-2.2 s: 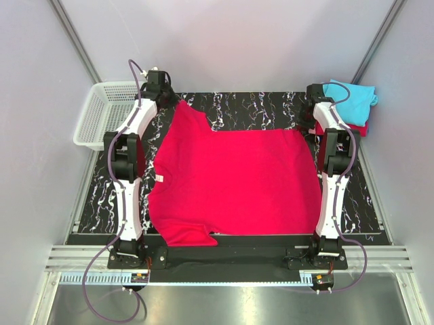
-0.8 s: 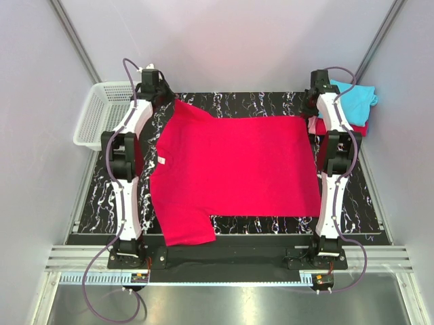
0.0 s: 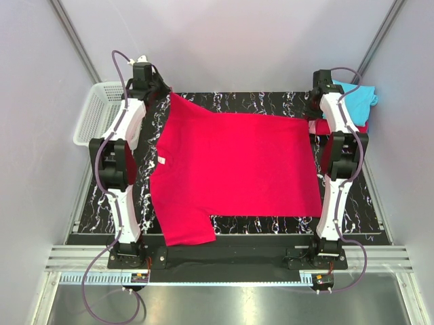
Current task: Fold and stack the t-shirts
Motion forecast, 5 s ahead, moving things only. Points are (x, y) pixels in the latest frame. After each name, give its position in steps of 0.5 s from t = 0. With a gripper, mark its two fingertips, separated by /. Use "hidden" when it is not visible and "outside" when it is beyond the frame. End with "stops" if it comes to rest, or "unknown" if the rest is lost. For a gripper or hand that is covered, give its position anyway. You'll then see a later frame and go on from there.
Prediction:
red t-shirt: (228, 167) (228, 167) (228, 170) (228, 173) (229, 177) (229, 183) (229, 183) (229, 183) (229, 183) (232, 181) (234, 174)
robot's left gripper: (169, 89)/(169, 89) (164, 90)/(164, 90) (159, 96)/(159, 96) (155, 101)/(155, 101) (154, 119)/(154, 119) (155, 136)/(155, 136) (152, 151)/(156, 147) (184, 137)/(186, 136) (180, 147)/(183, 145) (180, 152)/(182, 151) (177, 133)/(179, 131)
robot's right gripper: (308, 120)/(308, 120) (311, 119)/(311, 119) (315, 121)/(315, 121) (315, 126)/(315, 126) (315, 137)/(315, 137) (314, 150)/(317, 152) (315, 149)/(322, 153) (297, 148)/(301, 151) (287, 155)/(291, 157) (290, 154)/(294, 156) (291, 138)/(295, 139)

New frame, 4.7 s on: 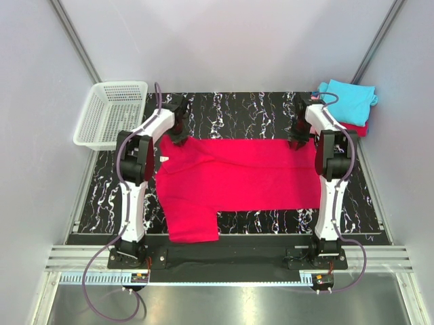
red t-shirt: (233, 179) (235, 170) (235, 170) (235, 170) (235, 170) (234, 168) (233, 163) (232, 159) stops
robot's left gripper: (179, 145)/(181, 144) (178, 124)/(181, 122) (179, 117)/(181, 116) (176, 113)/(179, 112) (181, 143)/(184, 142) (182, 146)/(185, 145) (180, 137)/(183, 136) (180, 128)/(184, 126) (185, 113)/(190, 110) (190, 129)/(195, 126) (191, 128)/(194, 126)
robot's right gripper: (292, 148)/(296, 149) (289, 133)/(293, 134) (286, 129)/(290, 130) (282, 121)/(286, 122) (276, 143)/(282, 144) (276, 147)/(282, 147) (272, 140)/(278, 140) stops

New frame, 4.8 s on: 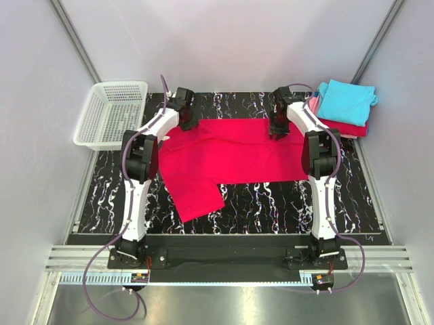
robot's left gripper: (191, 128)/(195, 126) (190, 129)/(195, 127) (193, 129)/(193, 129) (196, 147)/(196, 147) (187, 162)/(190, 161) (197, 162)/(197, 161) (184, 147)/(191, 145) (183, 148)/(188, 146) (181, 132)/(186, 129) (172, 122)/(179, 118) (167, 140)/(173, 137)
robot's right gripper: (271, 139)/(276, 139) (271, 139)/(276, 139) (272, 139)/(276, 139) (272, 140)/(276, 140) (273, 141)/(277, 141) (273, 143)/(277, 143) (261, 146)/(265, 146) (258, 149)/(262, 149) (254, 138)/(258, 139) (255, 139)/(259, 140) (259, 138)/(266, 138)

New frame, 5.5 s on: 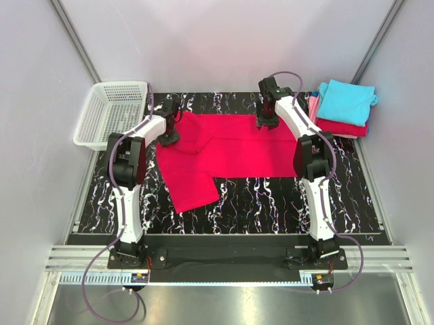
robot's left gripper: (166, 146)/(172, 143) (170, 143)/(170, 143) (174, 148)/(174, 148) (174, 168)/(176, 168) (168, 161)/(172, 159) (171, 148)/(175, 146) (173, 145)/(178, 143) (169, 143)/(173, 140) (169, 143)/(173, 140) (169, 141)/(173, 139) (167, 139)/(171, 137)
robot's right gripper: (260, 130)/(268, 130) (261, 130)/(269, 130) (261, 131)/(269, 131) (260, 133)/(269, 133) (252, 141)/(260, 141) (217, 154)/(224, 154) (199, 159)/(206, 159) (196, 163)/(203, 163) (193, 159)/(199, 159) (197, 160)/(197, 160) (204, 161)/(204, 161)

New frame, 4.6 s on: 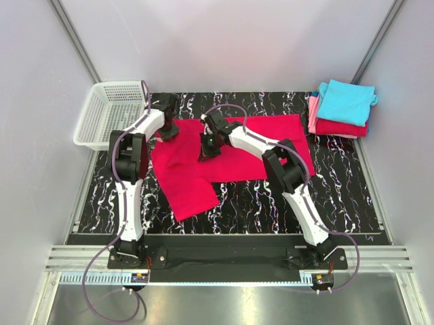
robot's left gripper: (168, 141)/(172, 138) (167, 139)/(171, 137) (164, 139)/(168, 137) (162, 167)/(180, 157) (160, 203)/(175, 193) (167, 219)/(175, 214) (171, 216)/(179, 211) (178, 214)/(178, 214) (175, 204)/(175, 204) (174, 204)/(174, 204) (171, 202)/(171, 202)
robot's right gripper: (200, 161)/(200, 161) (206, 163)/(206, 163) (214, 165)/(228, 163) (266, 167)/(285, 170) (299, 162)/(316, 171) (303, 164)/(318, 175) (302, 163)/(317, 174) (303, 163)/(318, 174) (307, 171)/(317, 180) (309, 174)/(313, 178) (311, 177)/(311, 177)

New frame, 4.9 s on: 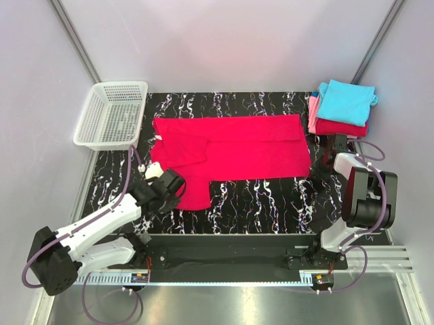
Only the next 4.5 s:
robot's left gripper: (173, 203)/(173, 203) (167, 206)/(167, 206) (164, 194)/(164, 194) (152, 181)/(152, 181) (150, 166)/(150, 166) (155, 150)/(155, 150) (154, 144)/(154, 144) (161, 137)/(163, 136) (153, 142)/(159, 139) (160, 148)/(167, 143)
robot's right gripper: (311, 175)/(311, 175) (313, 183)/(313, 183) (315, 179)/(315, 179) (318, 167)/(318, 167) (316, 154)/(316, 154) (311, 140)/(311, 140) (302, 129)/(305, 133) (301, 128)/(304, 131) (287, 139)/(289, 140) (276, 144)/(277, 145)

